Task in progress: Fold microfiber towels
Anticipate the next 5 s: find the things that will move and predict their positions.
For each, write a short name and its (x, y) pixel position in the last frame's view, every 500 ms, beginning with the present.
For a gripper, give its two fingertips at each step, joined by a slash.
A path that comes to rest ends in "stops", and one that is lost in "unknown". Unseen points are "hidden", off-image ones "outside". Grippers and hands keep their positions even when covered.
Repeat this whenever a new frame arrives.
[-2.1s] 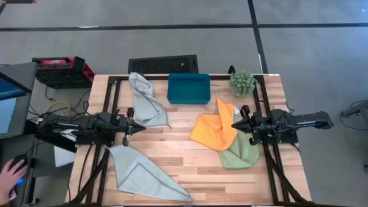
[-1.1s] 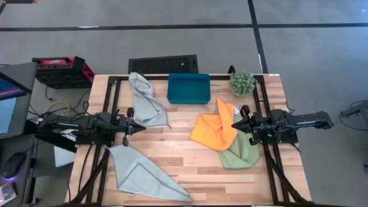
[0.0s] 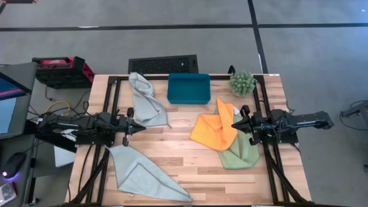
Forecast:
orange microfiber towel: (216, 128) (216, 128) (216, 128) (216, 128) (216, 128) (216, 128) (216, 128) (216, 128) (215, 126) (206, 125) (192, 126)
robot's left gripper: (146, 129)/(146, 129) (141, 130)/(141, 130) (141, 126)/(141, 126) (148, 122)/(148, 122) (160, 122)/(160, 122) (166, 123)/(166, 123) stops
robot's right gripper: (231, 127)/(231, 125) (231, 127)/(231, 125) (231, 126)/(231, 125) (234, 117)/(234, 117) (232, 112)/(232, 111) (223, 108)/(226, 103) (219, 128)/(218, 123) (218, 132)/(216, 127) (217, 125)/(217, 123) (207, 121)/(207, 121) (189, 124)/(189, 124)

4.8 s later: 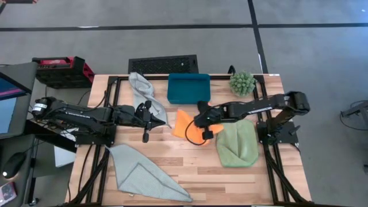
orange microfiber towel: (196, 125) (188, 128) stops
robot's left gripper: (166, 123)/(166, 123) (165, 125)/(165, 125) (165, 125)/(165, 125) (165, 125)/(165, 125) (165, 125)/(165, 125) (165, 125)/(165, 125) (164, 126)/(164, 126) (164, 126)/(164, 126) (161, 127)/(161, 127) (161, 132)/(161, 136) (162, 138)/(162, 141)
robot's right gripper: (194, 123)/(194, 123) (187, 124)/(187, 124) (187, 127)/(186, 123) (206, 135)/(203, 129) (215, 134)/(214, 128) (216, 131)/(216, 126) (215, 134)/(215, 129) (214, 133)/(214, 132) (210, 129)/(210, 129) (210, 125)/(210, 125) (209, 124)/(209, 124)

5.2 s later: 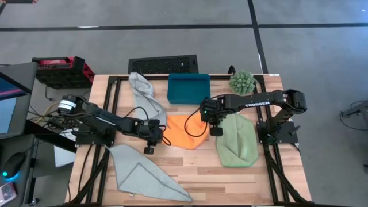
orange microfiber towel: (187, 129) (187, 129) (187, 129) (189, 125) (191, 120) (191, 110) (190, 101) (187, 106) (187, 104) (186, 103) (187, 116)
robot's left gripper: (162, 139)/(162, 143) (163, 141)/(163, 144) (165, 143)/(165, 143) (167, 138)/(167, 138) (167, 115)/(167, 115) (164, 92)/(164, 92) (157, 96)/(157, 96) (150, 100)/(150, 100) (151, 97)/(151, 97) (151, 94)/(151, 94) (150, 121)/(150, 121)
robot's right gripper: (209, 123)/(209, 123) (209, 123)/(209, 123) (209, 123)/(209, 123) (210, 121)/(210, 121) (214, 104)/(214, 104) (217, 85)/(217, 84) (220, 88)/(220, 88) (220, 88)/(220, 88) (219, 89)/(220, 88) (219, 90)/(219, 89) (222, 117)/(222, 116)

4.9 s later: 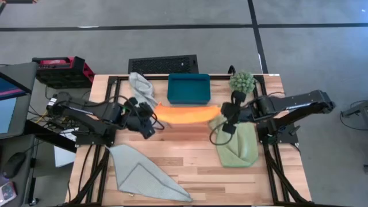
orange microfiber towel: (187, 114) (186, 125) (186, 130) (186, 127) (186, 123) (186, 122) stops
robot's left gripper: (151, 117)/(151, 117) (151, 143)/(151, 143) (150, 150)/(150, 150) (153, 137)/(153, 137) (153, 124)/(153, 124) (153, 121)/(153, 121) (151, 117)/(154, 119) (154, 122)/(156, 127) (158, 134)/(159, 139) (156, 130)/(157, 135) (156, 129)/(157, 134)
robot's right gripper: (222, 111)/(222, 111) (223, 137)/(223, 136) (223, 148)/(223, 148) (219, 134)/(220, 133) (219, 117)/(219, 117) (219, 114)/(220, 113) (218, 114)/(219, 110) (213, 116)/(215, 109) (209, 123)/(211, 116) stops

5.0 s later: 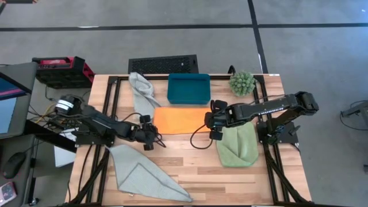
orange microfiber towel: (185, 120) (187, 120) (192, 121) (200, 121) stops
robot's left gripper: (156, 129)/(157, 134) (156, 129)/(156, 129) (176, 124)/(176, 124) (199, 120)/(199, 120) (209, 120)/(209, 120) (210, 118)/(210, 119) (211, 118)/(210, 122) (213, 115)/(212, 120) (191, 119)/(190, 124) (189, 130)/(188, 135) (191, 129)/(191, 134)
robot's right gripper: (210, 124)/(211, 116) (213, 122)/(214, 115) (215, 119)/(217, 112) (217, 118)/(218, 111) (220, 119)/(222, 112) (220, 119)/(222, 112) (220, 119)/(222, 112) (221, 118)/(222, 112) (220, 125)/(219, 119) (211, 136)/(208, 130) (207, 135)/(206, 129)

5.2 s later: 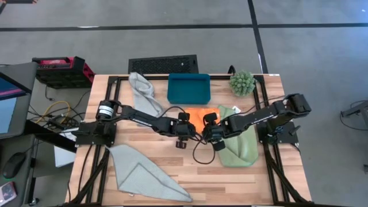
robot's left gripper: (190, 128)/(190, 133) (191, 129)/(190, 134) (190, 129)/(190, 134) (190, 128)/(190, 133) (190, 128)/(190, 133) (190, 128)/(190, 133) (190, 128)/(190, 133) (191, 128)/(190, 133) (199, 130)/(199, 135) (200, 127)/(201, 132) (197, 127)/(197, 128)
robot's right gripper: (207, 135)/(206, 129) (209, 132)/(207, 127) (212, 132)/(210, 127) (206, 136)/(204, 131) (207, 136)/(205, 130) (215, 126)/(214, 120) (217, 120)/(218, 115) (216, 119)/(217, 113) (216, 118)/(217, 113) (216, 118)/(217, 113) (216, 122)/(216, 116)

